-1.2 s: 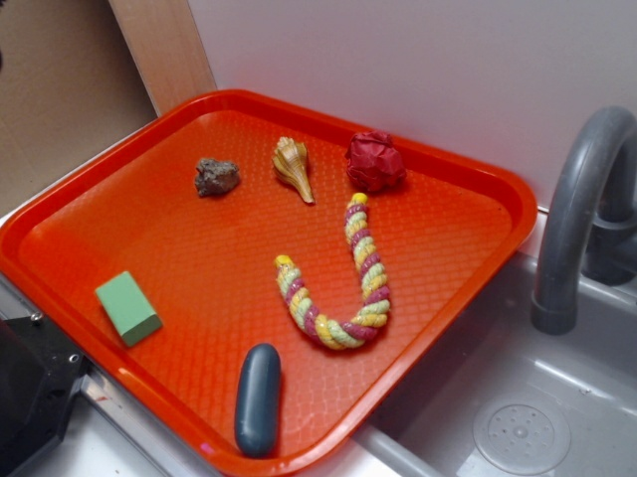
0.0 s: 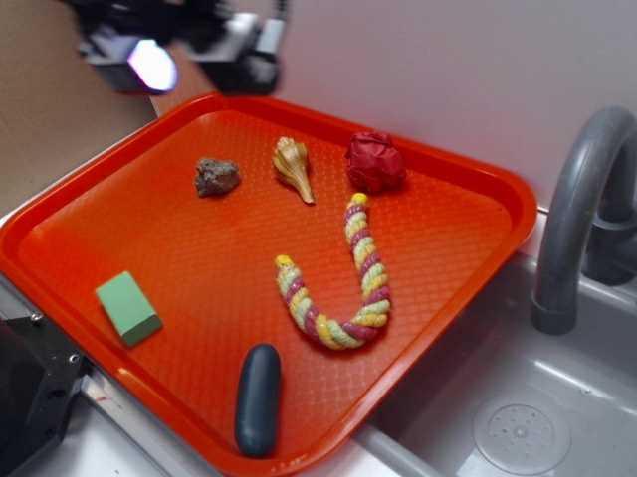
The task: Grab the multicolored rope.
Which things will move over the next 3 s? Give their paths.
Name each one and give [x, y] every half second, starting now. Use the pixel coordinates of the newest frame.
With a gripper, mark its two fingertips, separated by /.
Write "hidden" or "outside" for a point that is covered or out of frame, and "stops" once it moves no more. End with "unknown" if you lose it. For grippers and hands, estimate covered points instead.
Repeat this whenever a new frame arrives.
multicolored rope: [342, 287] [342, 287] [342, 287] [345, 287] [321, 300] [318, 275] [295, 179]
robot's right gripper: [191, 83]/[270, 79] [308, 148]/[392, 147] [343, 200]/[418, 198] [373, 230]/[433, 229] [351, 236]/[385, 240] [352, 227]/[381, 237] [325, 53]/[357, 57]

